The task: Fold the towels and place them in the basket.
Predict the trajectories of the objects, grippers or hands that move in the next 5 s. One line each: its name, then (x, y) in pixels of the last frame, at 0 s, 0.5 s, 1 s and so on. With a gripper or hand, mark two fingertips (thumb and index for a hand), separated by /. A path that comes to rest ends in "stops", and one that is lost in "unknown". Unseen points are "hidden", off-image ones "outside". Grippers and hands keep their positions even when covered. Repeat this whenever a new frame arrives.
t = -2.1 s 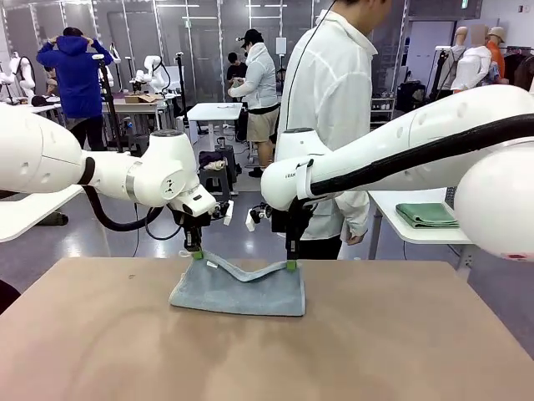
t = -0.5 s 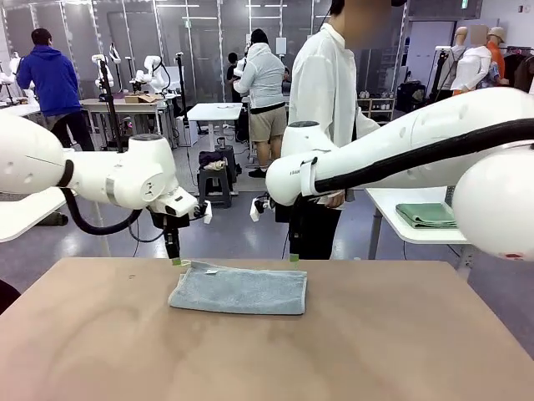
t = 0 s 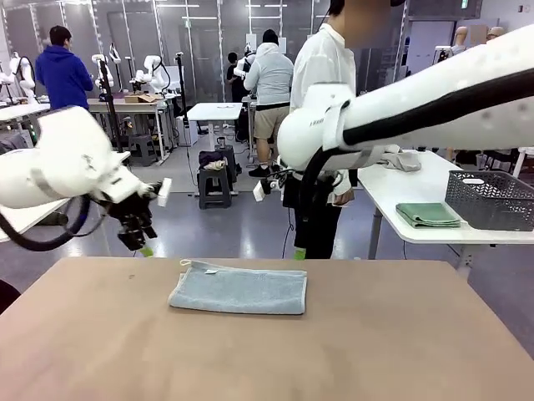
light gray towel: (398, 160) (401, 158) hidden (392, 142) (398, 145) (407, 151) (412, 156) hidden hidden hidden hidden
hand on the left: (350, 198)/(336, 205) (353, 197)/(341, 205) outside outside outside outside (438, 95)/(441, 99) outside outside outside outside
hand on the right: outside outside outside outside outside outside (420, 88)/(425, 93) outside outside (392, 143)/(397, 148) outside
robot's left gripper: (147, 255)/(152, 238) (123, 253)/(131, 235) (121, 260)/(132, 245) stops
robot's right gripper: (303, 241)/(298, 259) (308, 253)/(295, 266) (307, 255)/(292, 267) (300, 274)/(272, 268) (301, 264)/(271, 253) (306, 269)/(275, 258) (305, 273)/(275, 261) (302, 283)/(272, 272) (311, 291)/(281, 280) (309, 297)/(279, 287) (304, 297)/(279, 290)

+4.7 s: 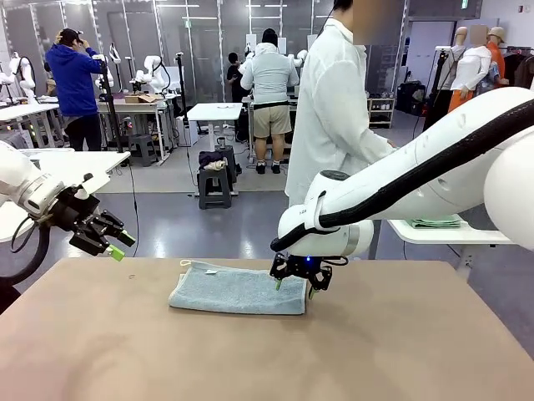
light blue towel: (239, 289) (239, 289) (239, 289) (239, 289) (238, 289) (240, 289) (260, 287) (273, 285) (258, 283) (249, 283) (244, 284)
hand on the right: (392, 143)/(397, 148) outside outside outside outside outside (367, 162)/(372, 165) outside outside outside outside
robot's right gripper: (308, 297)/(278, 288) (303, 297)/(279, 290) (304, 298)/(280, 292) (299, 299)/(282, 295) (292, 296)/(290, 296) (292, 296)/(289, 296) (313, 290)/(312, 289) (326, 276)/(324, 275) (292, 247)/(290, 247) (244, 265)/(242, 264) (235, 269)/(233, 269)

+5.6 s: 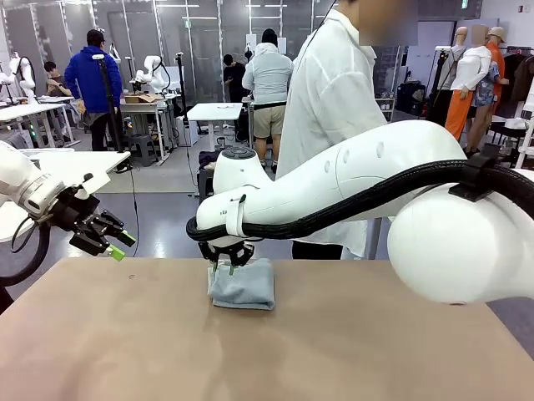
light blue towel: (241, 285) (241, 285) (241, 285) (241, 285) (241, 285) (241, 285) (241, 285) (241, 285) (242, 286) (243, 286) (252, 284)
hand on the left: outside (417, 220)/(433, 225) (349, 228)/(342, 233) (357, 228)/(344, 233) (362, 240)/(349, 245) (357, 236)/(345, 241) outside outside outside outside outside
hand on the right: outside outside outside outside outside outside (375, 144)/(382, 145) (380, 146)/(387, 146) (383, 148)/(390, 148) (384, 132)/(390, 129) (385, 118)/(389, 115)
robot's right gripper: (233, 272)/(213, 267) (264, 270)/(239, 265) (297, 272)/(264, 267) (296, 274)/(263, 268) (296, 273)/(263, 268) (291, 281)/(259, 276) (284, 281)/(253, 275) (276, 286)/(255, 282) (268, 287)/(261, 286) stops

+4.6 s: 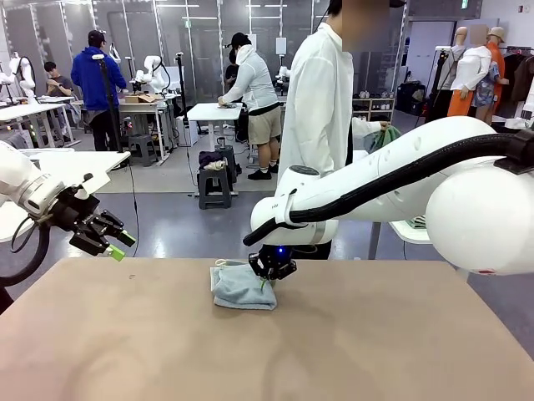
light blue towel: (243, 286) (257, 283) (310, 277) (334, 278) (358, 279) (382, 280) (406, 282) stops
green towel: (387, 145) (389, 137) (388, 143) (369, 156) (350, 170) (332, 184) (313, 197) (313, 206) (306, 220) (270, 235) (247, 244)
hand on the left: outside (377, 157)/(380, 162) (386, 130)/(390, 139) (367, 141)/(370, 149) (348, 151)/(350, 160) (328, 161)/(330, 171) (309, 171)/(310, 181) (305, 177)/(305, 186) (299, 183)/(297, 191) (248, 201)/(246, 208) (215, 212)/(213, 220)
hand on the right: (385, 129)/(390, 125) (385, 116)/(389, 113) (383, 122)/(388, 121) (367, 134)/(370, 138) (351, 146)/(351, 155) (335, 158)/(333, 171) (319, 170)/(315, 188) (321, 177)/(315, 198) (324, 196)/(321, 208) (295, 206)/(296, 216) (274, 212)/(275, 222)
robot's right gripper: (265, 287)/(263, 286) (269, 285)/(266, 284) (329, 280)/(327, 279) (387, 282)/(385, 281) (430, 287)/(422, 285) (441, 288)/(419, 283) (445, 287)/(418, 281) (445, 287)/(418, 281) (445, 287)/(418, 280) (450, 281)/(423, 275) (490, 250)/(460, 242)

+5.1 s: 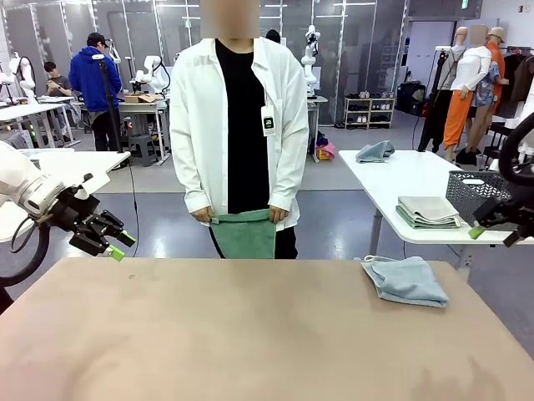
green towel: (244, 245) (249, 249) (256, 254) (266, 256) (258, 235) (241, 256) (233, 351) (235, 333) stops
hand on the left: (211, 214)/(209, 221) (216, 217)/(213, 224) (224, 220)/(222, 228) (233, 221)/(232, 229) (213, 195)/(212, 207) (186, 201)/(182, 220) (178, 285)/(175, 308) (186, 273)/(187, 291) (188, 274)/(180, 281) (241, 259)/(233, 266) (310, 230)/(305, 241)
hand on the right: (271, 212)/(272, 222) (279, 219)/(277, 228) (289, 225)/(286, 235) (302, 227)/(299, 236) (299, 208)/(301, 217) (298, 226)/(310, 233) (301, 308)/(313, 314) (298, 295)/(305, 300) (309, 259)/(318, 270) (316, 234)/(325, 246) (323, 213)/(330, 224)
robot's right gripper: (498, 247)/(467, 238) (519, 245)/(486, 235) (514, 247)/(482, 236) (514, 247)/(482, 236) (514, 247)/(482, 236) (514, 247)/(482, 236) (514, 247)/(482, 236) (514, 247)/(482, 236) (514, 247)/(482, 236) (514, 247)/(482, 236) (511, 243)/(479, 235)

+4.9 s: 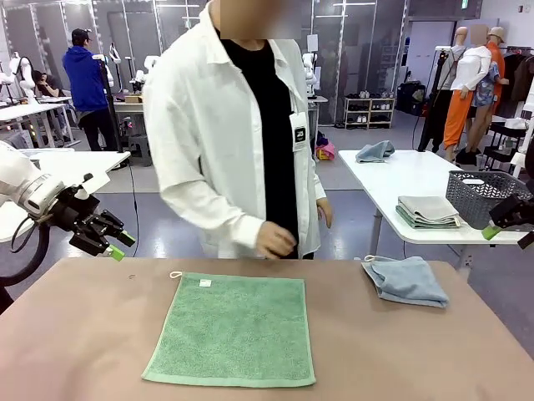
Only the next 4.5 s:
gray-blue towel: (375, 152) (375, 152) (375, 152) (374, 153) (370, 155) (366, 155) (370, 155) (375, 159) (377, 162) (381, 162)
hand on the left: (294, 242)/(289, 253) (323, 228)/(316, 239) (335, 227)/(324, 238) (333, 238)/(322, 245) (348, 250)/(337, 255) outside outside (386, 144)/(385, 154) (390, 144)/(390, 154) (396, 135)/(396, 148)
hand on the right: (320, 216)/(329, 227) (337, 186)/(344, 191) (352, 161)/(360, 160) (355, 165)/(362, 163) outside outside (360, 157)/(365, 160) (372, 137)/(379, 139) (377, 129)/(387, 131) (382, 127)/(394, 128)
robot's left gripper: (121, 258)/(132, 245) (113, 246)/(125, 229) (111, 262)/(130, 231) (103, 282)/(125, 243) (104, 281)/(125, 243) (132, 313)/(149, 271) (144, 379)/(158, 335) (151, 392)/(165, 348) (154, 393)/(168, 349) (153, 395)/(167, 352)
robot's right gripper: (514, 246)/(482, 236) (480, 223)/(452, 230) (419, 245)/(414, 281) (385, 262)/(395, 304) (386, 261)/(396, 303) (359, 287)/(368, 332) (327, 346)/(329, 391) (305, 360)/outside stops

